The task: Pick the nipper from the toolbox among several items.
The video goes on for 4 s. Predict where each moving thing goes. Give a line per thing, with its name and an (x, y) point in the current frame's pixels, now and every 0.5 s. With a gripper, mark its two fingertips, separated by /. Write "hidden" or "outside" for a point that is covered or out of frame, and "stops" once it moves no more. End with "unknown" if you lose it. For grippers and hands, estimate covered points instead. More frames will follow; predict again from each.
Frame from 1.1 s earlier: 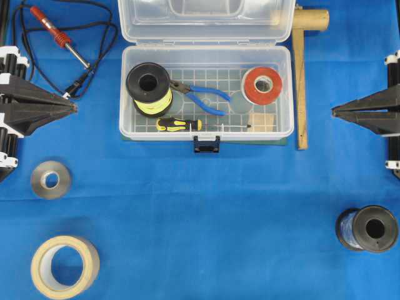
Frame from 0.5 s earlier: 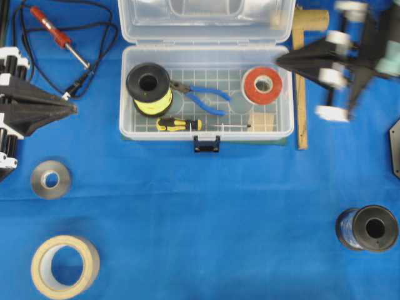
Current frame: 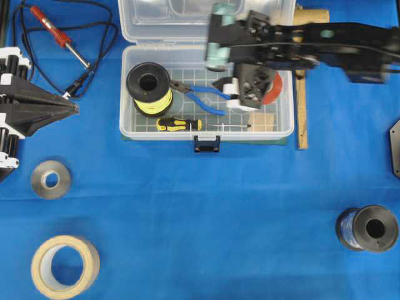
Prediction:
blue-handled nipper pliers: (199, 97) (198, 96) (195, 79) (197, 110) (205, 181) (205, 200) stops
robot's right gripper: (211, 88)/(217, 60) (207, 99)/(213, 76) (207, 88)/(210, 79) (227, 67)/(229, 56) (231, 182)/(230, 171) (221, 201)/(221, 192) (221, 209)/(224, 170) (288, 168)/(286, 123) (334, 152)/(332, 111)

